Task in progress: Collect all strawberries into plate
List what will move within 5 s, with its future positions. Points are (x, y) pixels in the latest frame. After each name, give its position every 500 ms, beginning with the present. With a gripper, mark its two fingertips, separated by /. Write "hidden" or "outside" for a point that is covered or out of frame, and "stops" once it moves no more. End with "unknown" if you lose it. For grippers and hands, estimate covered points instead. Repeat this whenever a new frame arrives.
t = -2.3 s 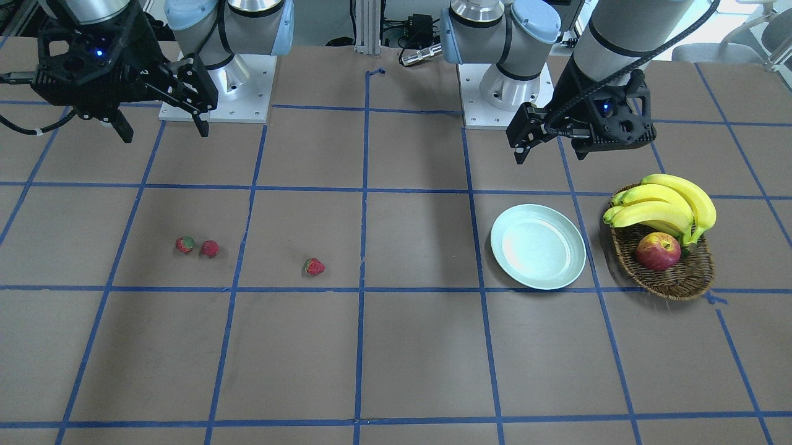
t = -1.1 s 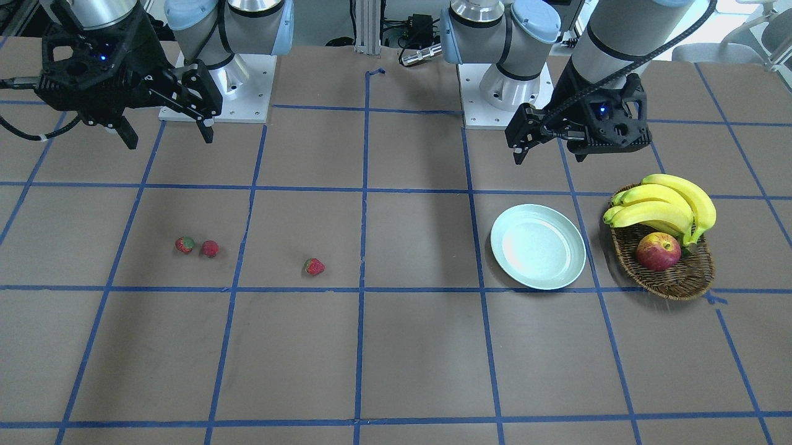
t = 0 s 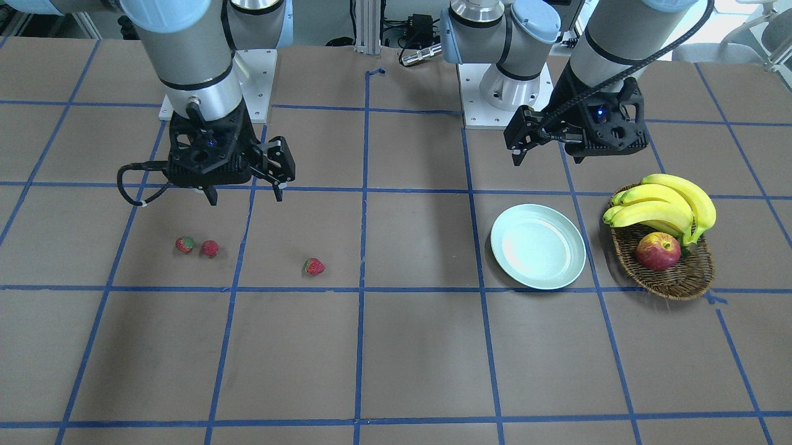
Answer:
red strawberry: (314, 266) (314, 266) (314, 266) (314, 266) (314, 266) (316, 266) (351, 260) (381, 253) (412, 246) (420, 245) (420, 245)
robot's right gripper: (275, 194)/(214, 198) (317, 236)/(266, 235) (327, 261)/(282, 258) (327, 266)/(288, 264) (323, 269)/(298, 268) (320, 269)/(303, 268) (386, 256)/(369, 254) (423, 246)/(406, 243) (416, 244)/(374, 241) (277, 247)/(227, 244) (243, 248)/(198, 244)

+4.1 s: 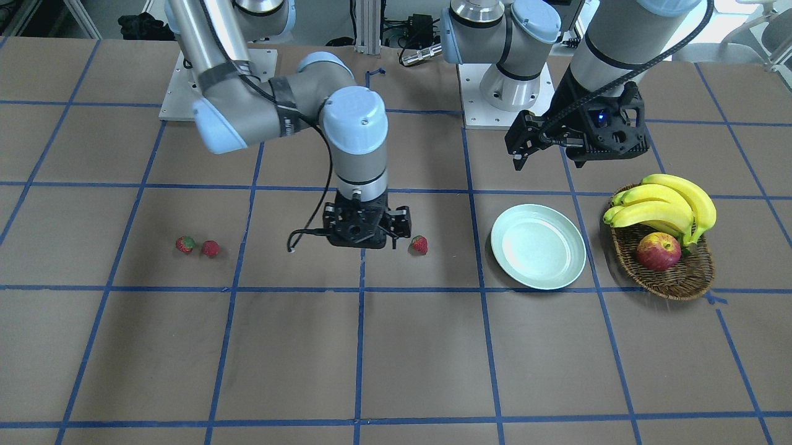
red strawberry: (209, 248) (209, 248) (209, 248) (209, 248) (214, 250) (225, 253) (267, 250) (342, 240) (395, 234) stops
robot's right gripper: (388, 245)/(342, 242) (257, 247)/(208, 244) (243, 248)/(198, 244) (234, 250)/(193, 245) (225, 248)/(206, 246) (222, 251)/(206, 249) (307, 253)/(292, 249) (394, 237)/(380, 235) (406, 233)/(384, 231) (352, 241)/(306, 238) (221, 249)/(175, 243)

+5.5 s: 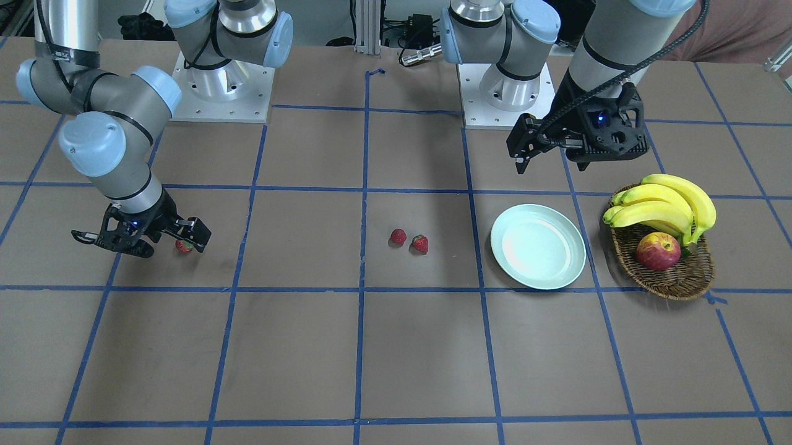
strawberry with green top: (186, 245) (208, 249) (230, 253) (273, 253) (379, 242) (409, 249) (402, 255) (387, 261) stops
robot's left gripper: (577, 169)/(521, 173) (575, 169)/(519, 172) (574, 169)/(518, 171) (574, 169)/(519, 172) (575, 169)/(520, 172) (576, 169)/(520, 172) (576, 170)/(520, 172) (576, 172)/(520, 174) (578, 177)/(523, 180) (572, 183)/(519, 189) (513, 201)/(473, 218)
robot's right gripper: (200, 248)/(159, 239) (202, 249)/(169, 242) (194, 256)/(177, 251) (284, 257)/(265, 254) (392, 244)/(374, 239) (418, 252)/(403, 247) (417, 252)/(399, 246) (399, 243)/(359, 231) (273, 222)/(224, 208) (199, 189)/(136, 181) (213, 127)/(144, 127)

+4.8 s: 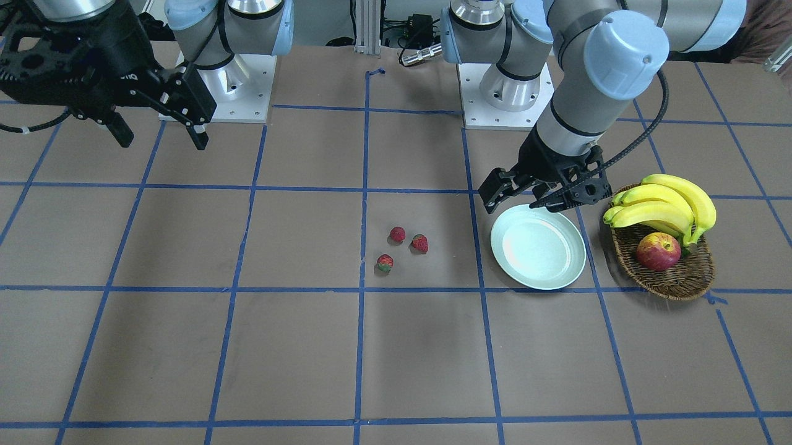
red strawberry: (420, 245) (420, 245) (420, 245) (420, 245) hidden hidden hidden (517, 247) hidden hidden hidden
robot's left gripper: (535, 197)/(491, 210) (489, 205)/(452, 226) (460, 223)/(428, 246) (442, 233)/(412, 256) (434, 232)/(405, 254) (424, 239)/(412, 248) (447, 246)/(435, 254) (511, 244)/(497, 251) (553, 234)/(540, 240) (569, 237)/(555, 243) (578, 237)/(546, 249)
robot's right gripper: (201, 148)/(132, 145) (219, 118)/(149, 119) (225, 136)/(158, 138) (214, 155)/(146, 158) (201, 156)/(131, 157) (203, 156)/(133, 157) (205, 157)/(136, 158) stops

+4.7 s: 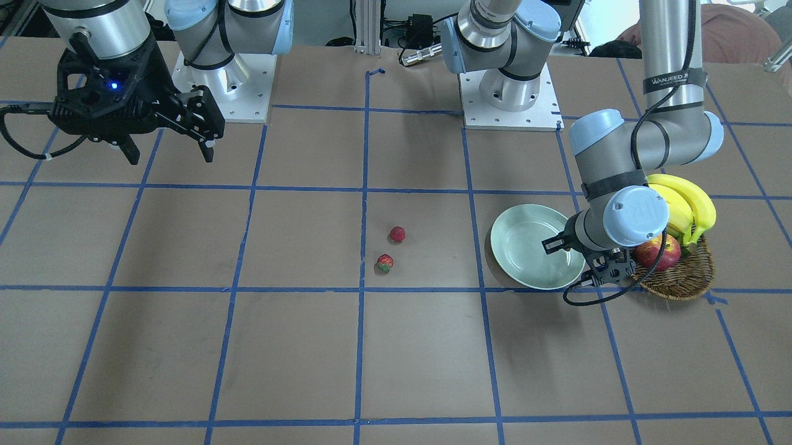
robot's left gripper: (568, 240)/(555, 245) (575, 238)/(537, 251) (519, 254)/(476, 262) (450, 265)/(406, 266) (415, 273)/(373, 269) (404, 272)/(366, 268) (388, 269)/(373, 267) (397, 271)/(381, 270) (489, 275)/(473, 277) (543, 259)/(528, 261) (551, 253)/(529, 256)

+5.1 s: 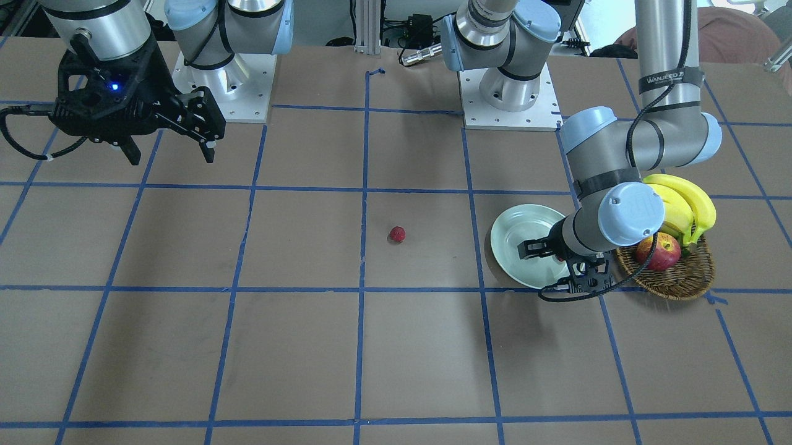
robot's left gripper: (555, 252)/(527, 256) (539, 247)/(497, 252) (459, 232)/(417, 240) (418, 223)/(378, 231) (411, 227)/(373, 235) (406, 231)/(378, 237) (404, 233)/(381, 238) (399, 240)/(386, 243) (462, 255)/(448, 258) (530, 248)/(516, 252) (540, 245)/(527, 248)

